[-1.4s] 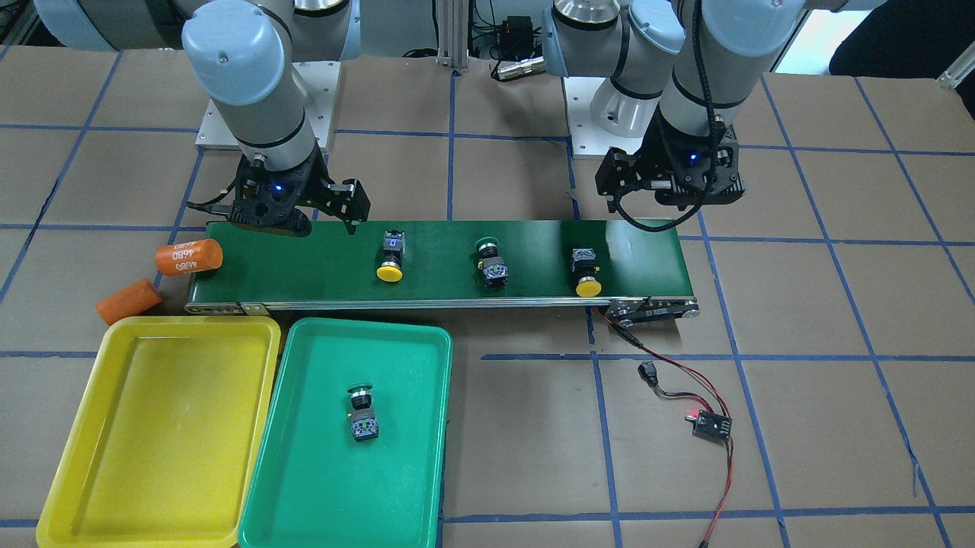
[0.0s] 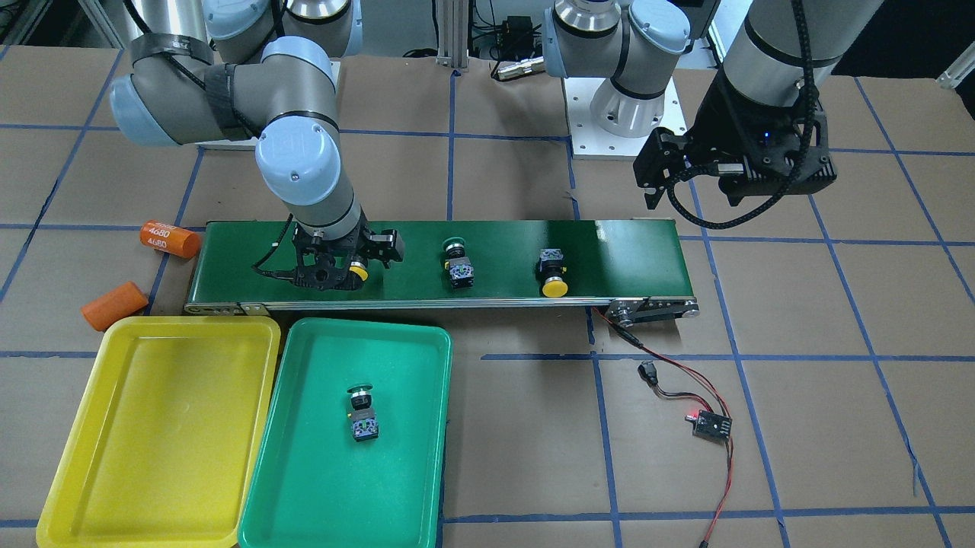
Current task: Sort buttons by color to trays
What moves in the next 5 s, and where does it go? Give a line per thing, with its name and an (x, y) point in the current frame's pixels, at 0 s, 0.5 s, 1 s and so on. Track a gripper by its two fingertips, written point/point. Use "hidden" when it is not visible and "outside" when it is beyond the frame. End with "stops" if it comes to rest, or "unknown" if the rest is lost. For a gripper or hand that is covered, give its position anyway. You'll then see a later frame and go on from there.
yellow push button: (356, 263) (306, 296) (255, 329) (205, 362) (191, 415) (189, 430) stops
green push button: (457, 263) (445, 263) (433, 263) (421, 263) (407, 263) (395, 263) (383, 263) (371, 264) (359, 264) (347, 266) (336, 267)
yellow push button: (551, 272) (540, 273) (528, 273) (516, 274) (503, 274) (491, 274) (479, 274) (467, 274) (455, 274) (443, 274) (432, 274)
robot's right gripper: (385, 262)/(331, 257) (367, 262)/(339, 260) (324, 277)/(303, 276) (224, 358)/(201, 354) (205, 405)/(171, 401) (210, 346)/(141, 338) (275, 223)/(206, 219) (336, 236)/(274, 237) (361, 247)/(302, 249) (365, 263)/(309, 265) (362, 269)/(315, 270)

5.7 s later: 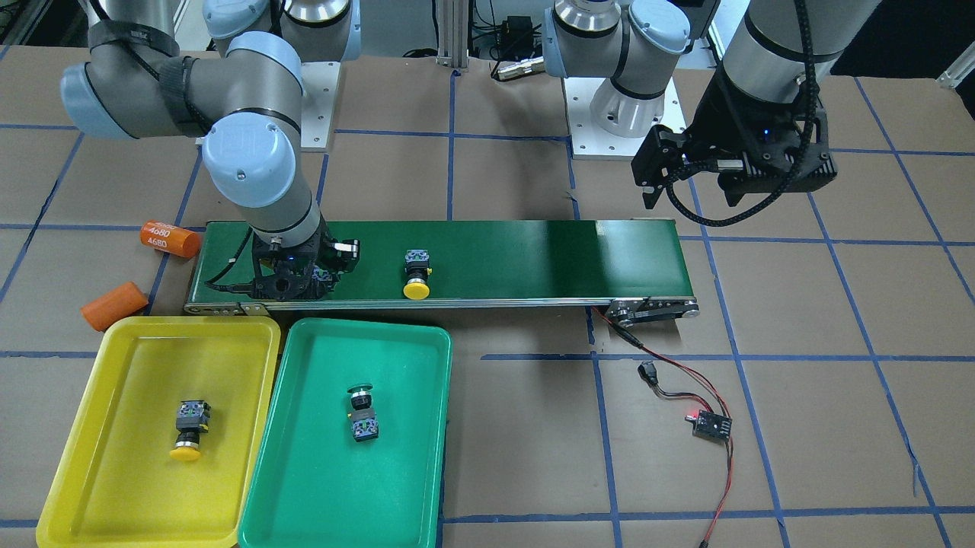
green push button: (321, 269) hidden hidden (320, 382) stops
yellow push button: (416, 274) (405, 274) (395, 274) (384, 274) (372, 274) (361, 274) (350, 274) (341, 275) (320, 283) (293, 295) (252, 359)
robot's right gripper: (337, 275)/(311, 275) (322, 328)/(294, 328) (332, 371)/(298, 371) (330, 323)/(263, 322) (326, 228)/(259, 226) (336, 226)/(274, 225) (349, 239)/(290, 238) (356, 264)/(300, 264) (346, 271)/(311, 270) (328, 273)/(302, 272) (268, 353)/(238, 350)

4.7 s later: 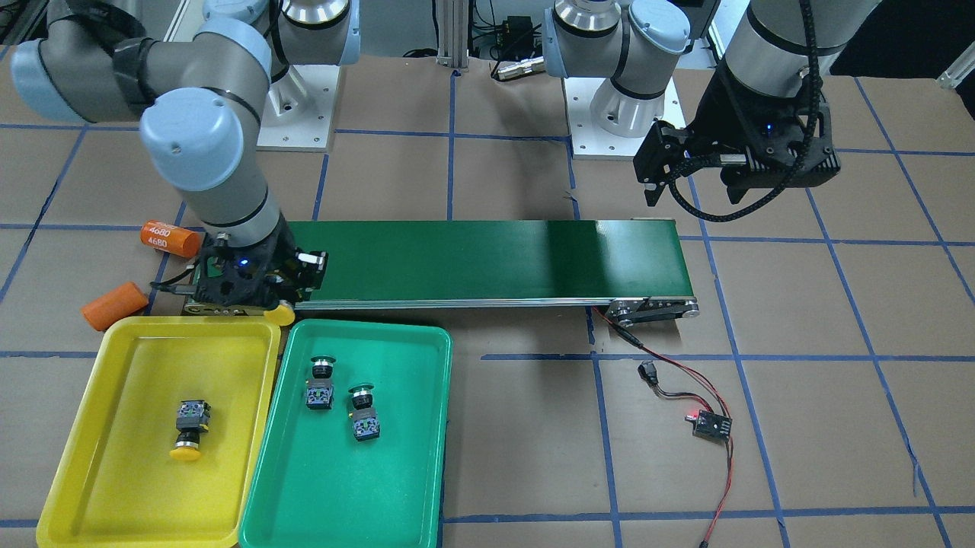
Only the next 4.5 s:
yellow push button: (282, 300) (232, 399) (225, 418) (223, 423) stops
robot's right gripper: (306, 294)/(278, 292) (254, 391)/(225, 388) (231, 415)/(201, 411) (246, 415)/(183, 407) (236, 312)/(165, 305) (267, 195)/(194, 188) (276, 178)/(206, 171) stops

